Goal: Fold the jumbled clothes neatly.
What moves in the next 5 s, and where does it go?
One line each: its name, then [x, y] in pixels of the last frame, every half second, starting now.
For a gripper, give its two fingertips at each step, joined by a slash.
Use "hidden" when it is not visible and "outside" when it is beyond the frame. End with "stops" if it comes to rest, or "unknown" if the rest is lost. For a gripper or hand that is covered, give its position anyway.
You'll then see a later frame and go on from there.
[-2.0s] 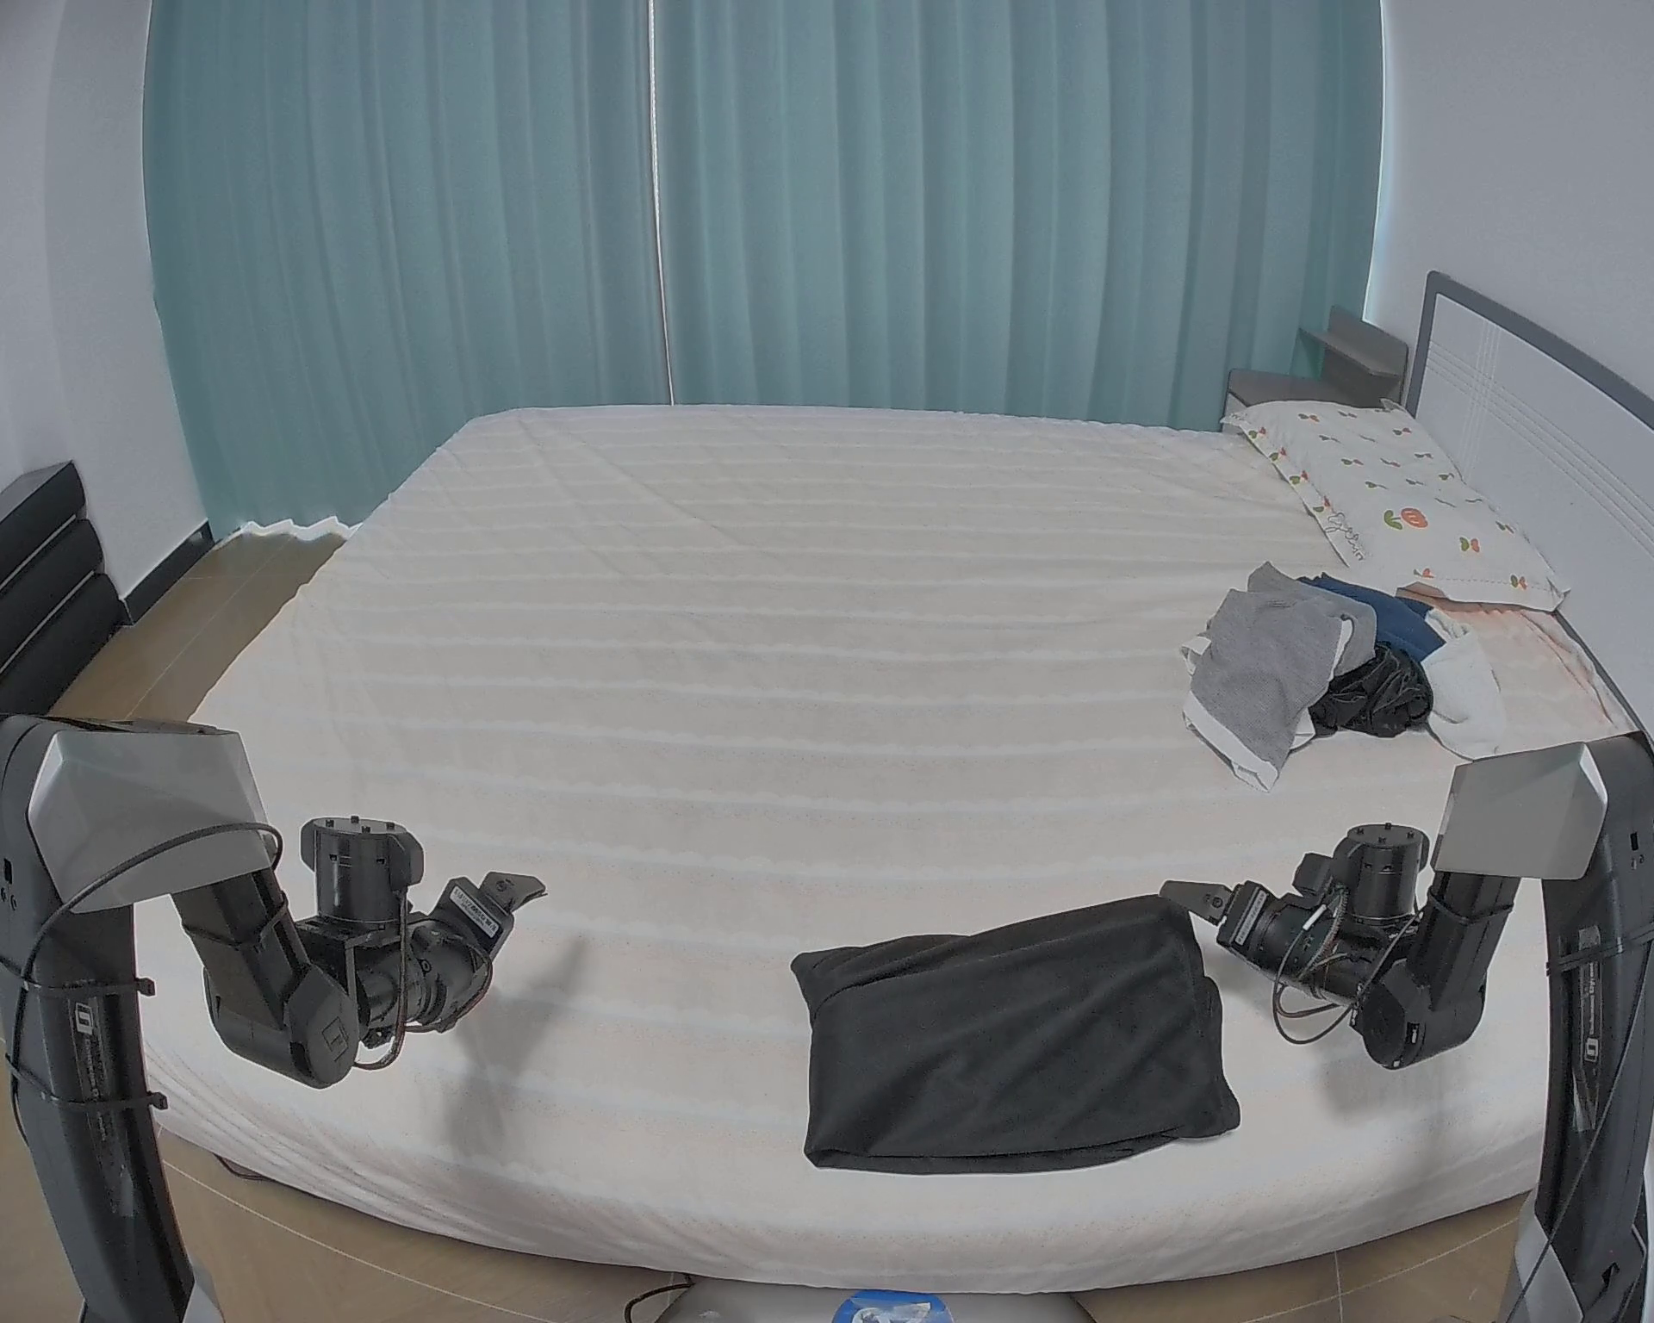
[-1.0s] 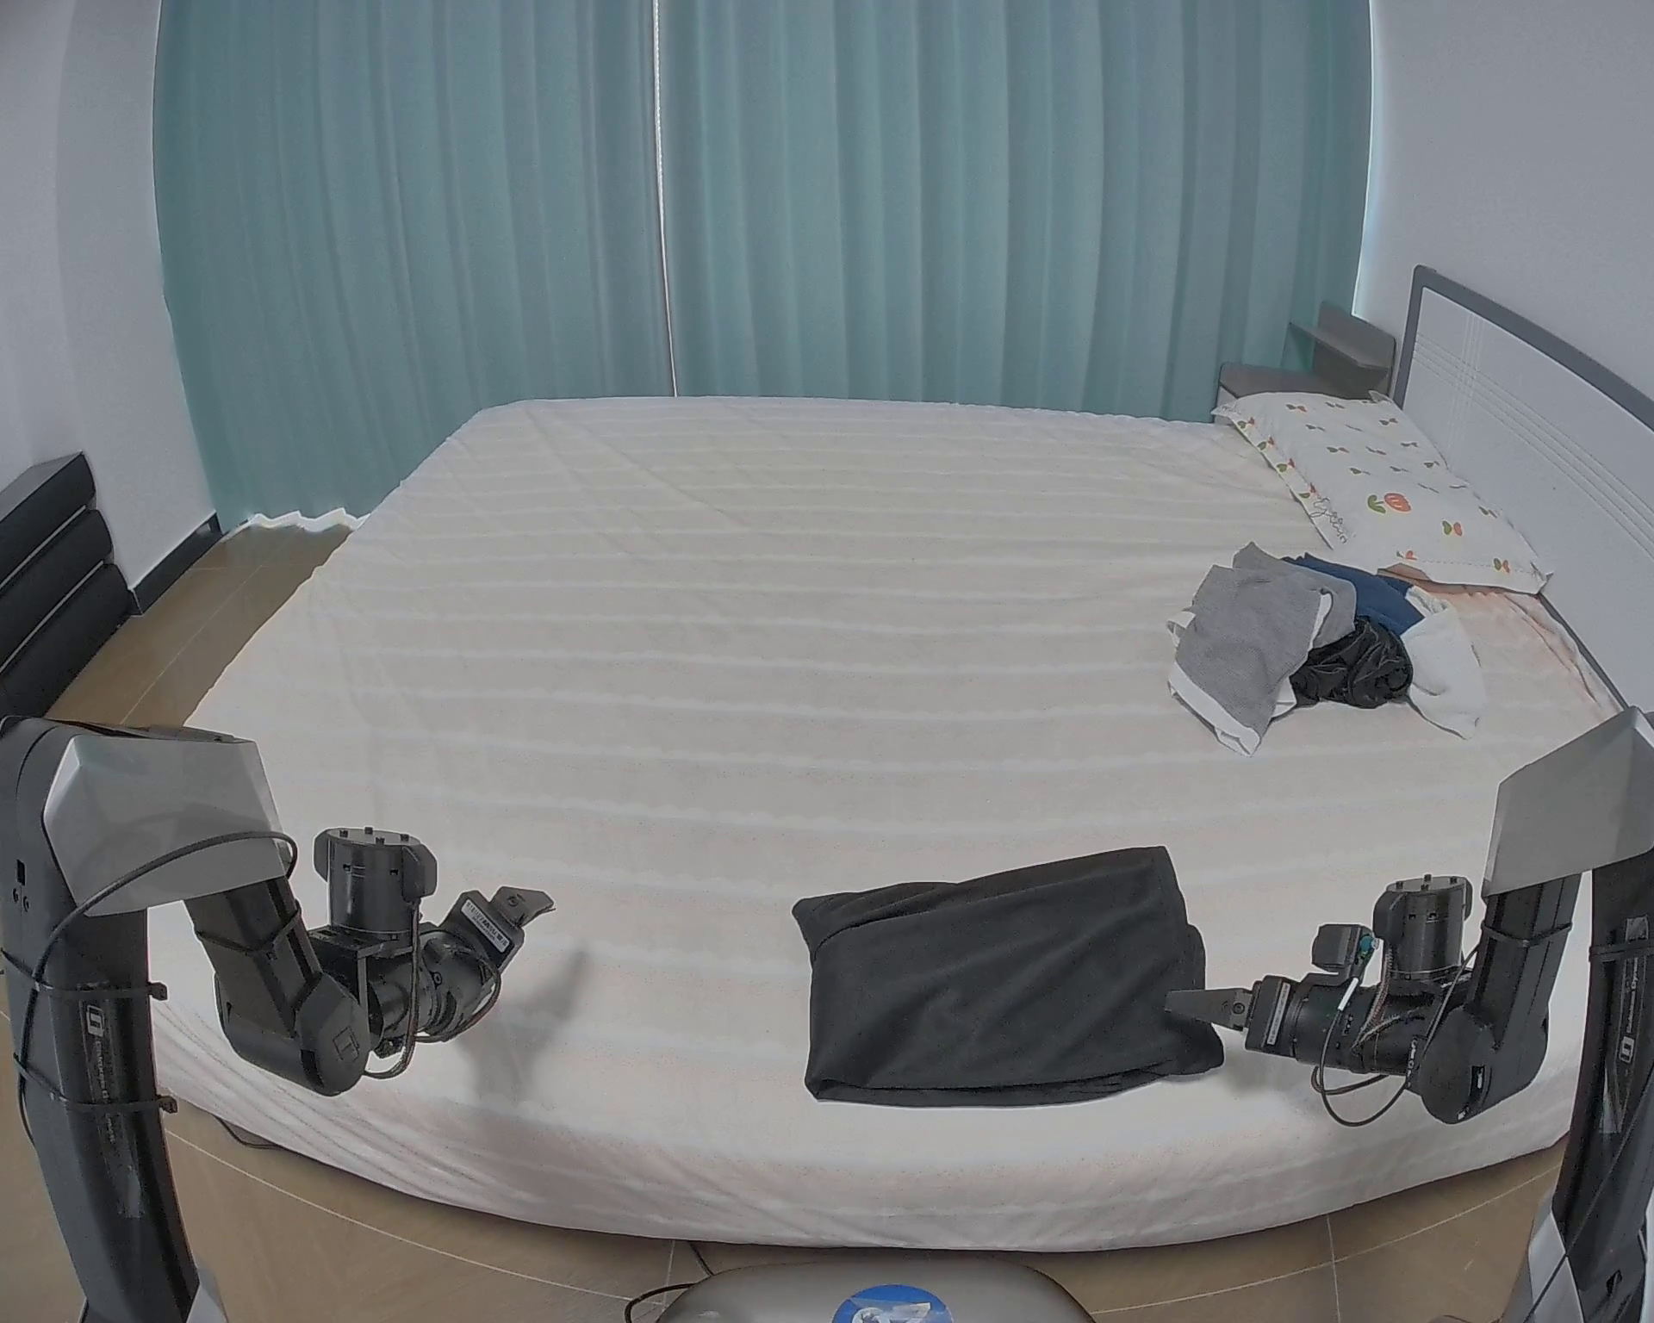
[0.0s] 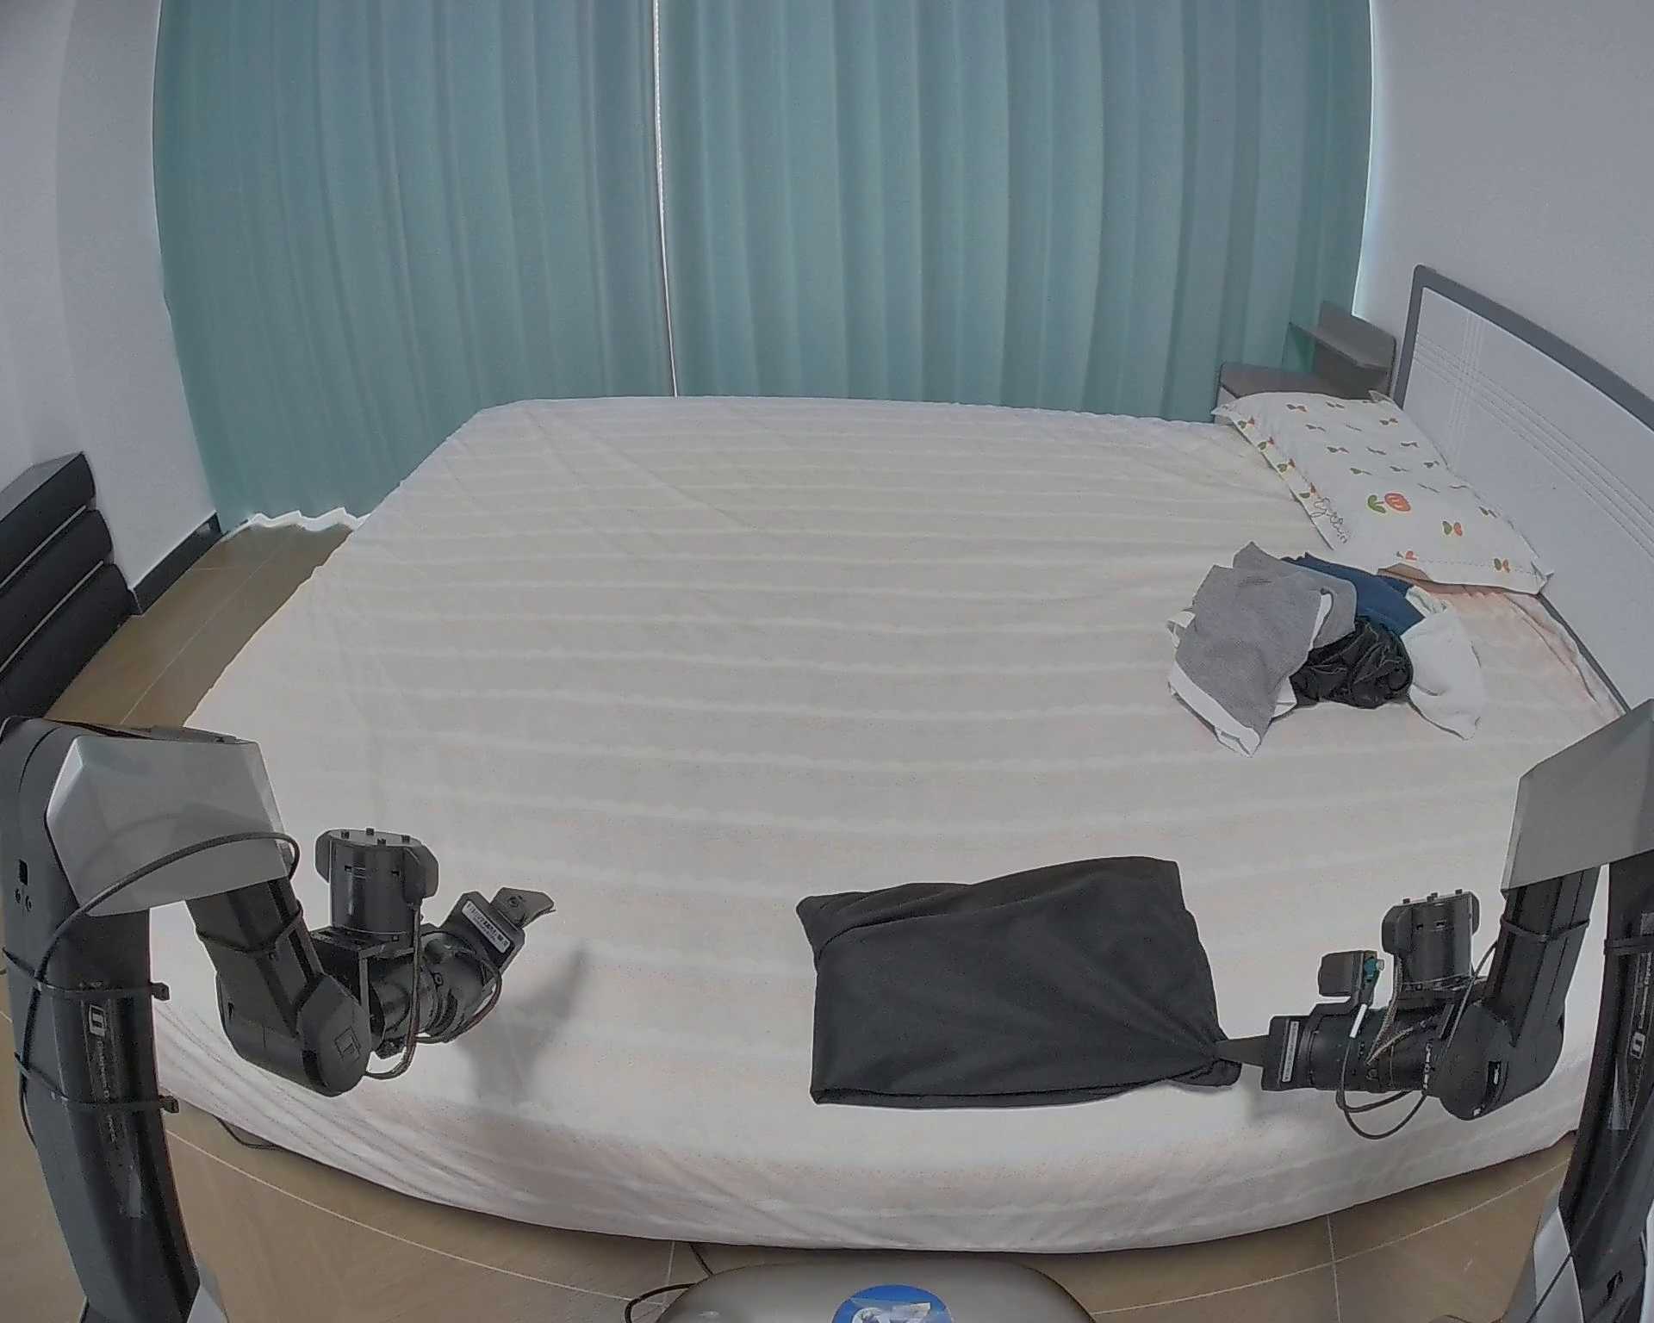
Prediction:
dark grey folded shorts: [1013, 990] [1013, 990] [948, 993] [882, 997] [817, 1000] [780, 1011] [773, 1013] stops
robot's left gripper: [488, 984]/[548, 902] [488, 984]/[548, 902] [499, 980]/[559, 898] [534, 991]/[600, 912] [542, 993]/[612, 916] [551, 990]/[634, 934] [546, 1000]/[628, 946] [565, 997]/[625, 960] [586, 982]/[593, 977] [577, 977]/[584, 973] [566, 974]/[573, 969]
robot's right gripper: [1223, 1040]/[1227, 1040] [1198, 1027]/[1267, 1027] [1248, 881]/[1292, 937] [1258, 870]/[1293, 928] [1255, 878]/[1291, 934] [1251, 886]/[1288, 941] stops

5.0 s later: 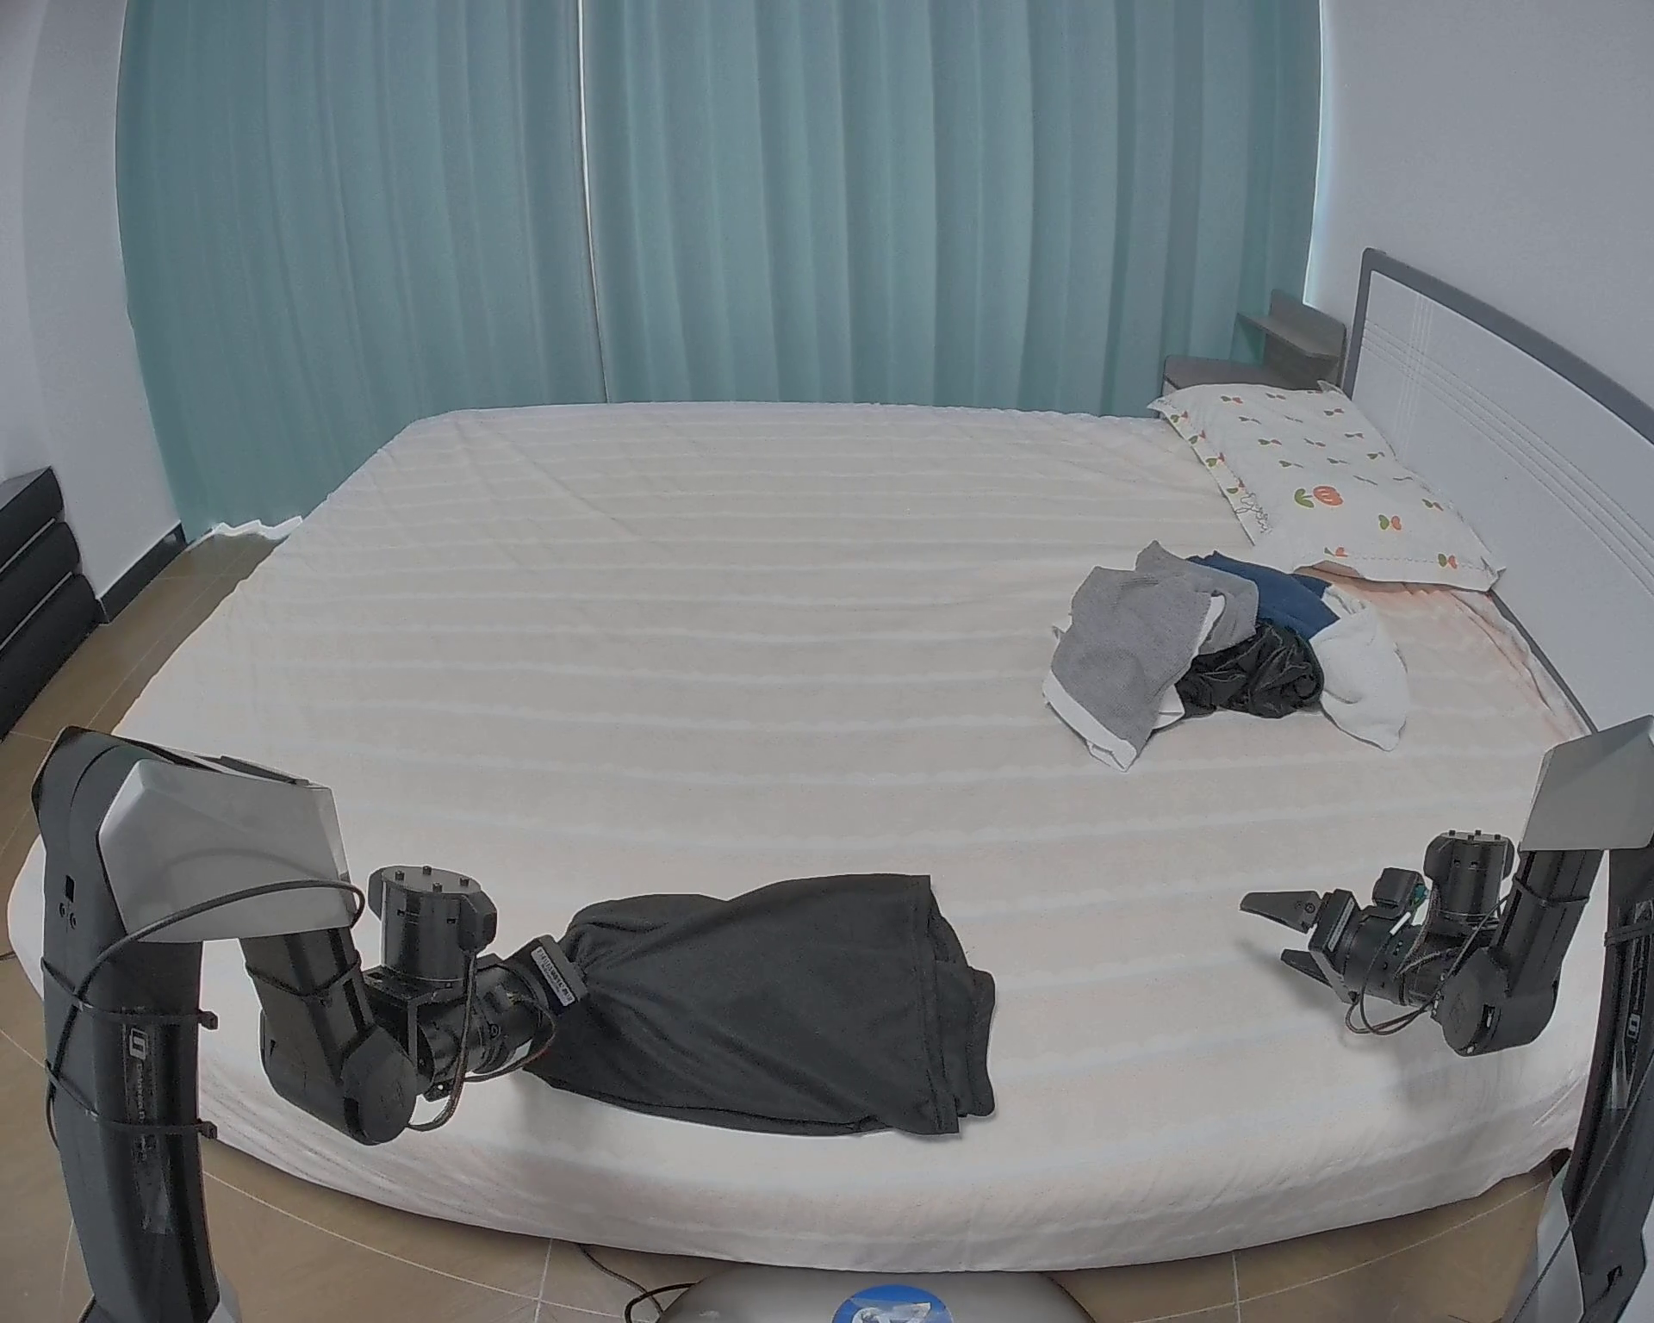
robot's left gripper: [566, 974]/[573, 969] [562, 968]/[569, 963] [562, 967]/[569, 962] [562, 968]/[569, 963] [562, 973]/[570, 968] [534, 1012]/[594, 972] [509, 1012]/[589, 954] [489, 980]/[562, 919] [455, 926]/[536, 877] [375, 849]/[458, 797] [261, 832]/[341, 780]
robot's right gripper: [1249, 895]/[1287, 947] [1248, 897]/[1287, 948] [1248, 897]/[1287, 948] [1248, 898]/[1287, 948] [1247, 899]/[1287, 949] [1247, 900]/[1287, 950] [1246, 902]/[1287, 951] [1245, 905]/[1287, 953] [1245, 898]/[1287, 946] [1279, 817]/[1325, 867] [1411, 758]/[1455, 796]

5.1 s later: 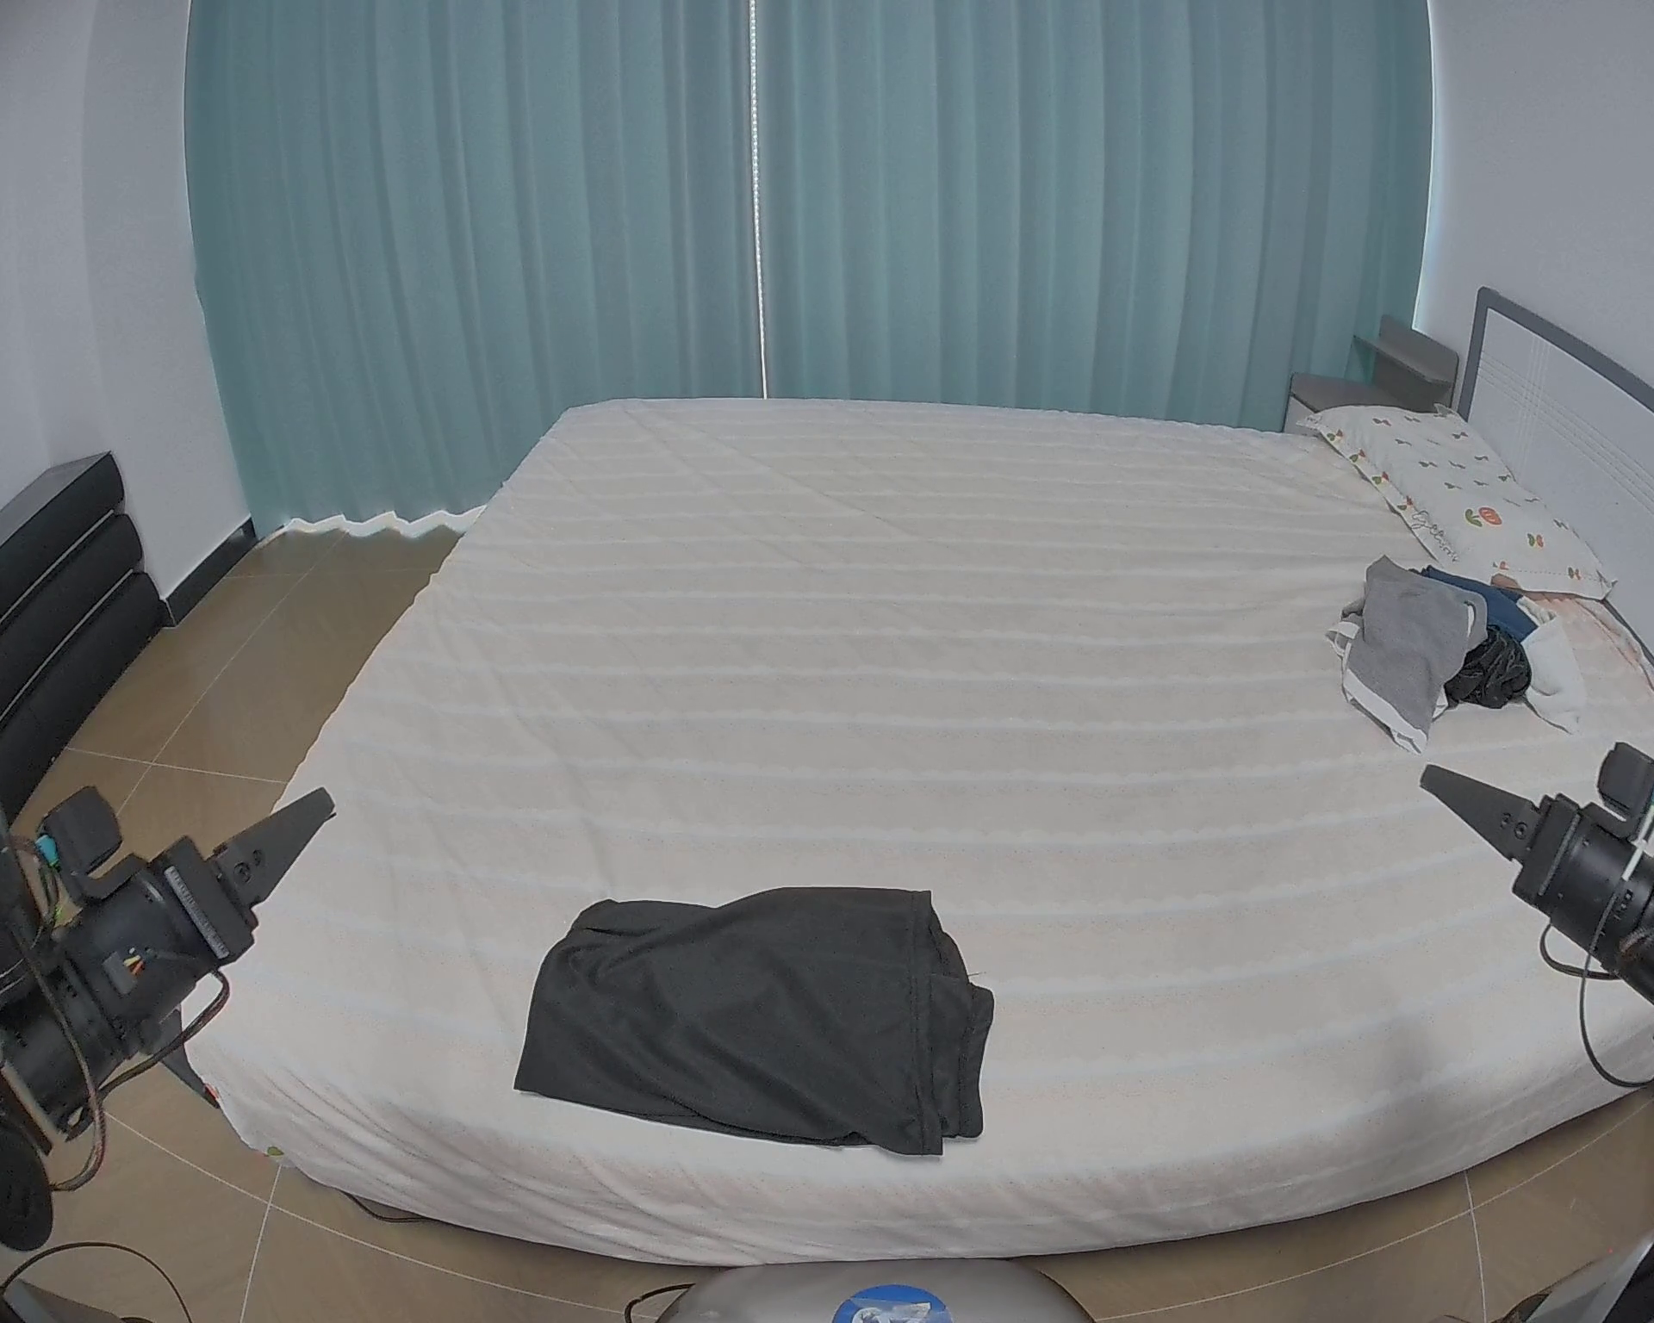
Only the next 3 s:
robot's left gripper: [240, 850]/[319, 803] [129, 940]/[200, 956] [89, 1065]/[193, 1170] [93, 1099]/[196, 1167] [105, 1115]/[213, 1177] stops
robot's right gripper: [1439, 769]/[1481, 804] [1521, 972]/[1558, 953] [1504, 1230]/[1587, 1129] [1564, 1104]/outside [1547, 1119]/[1637, 1054] stops

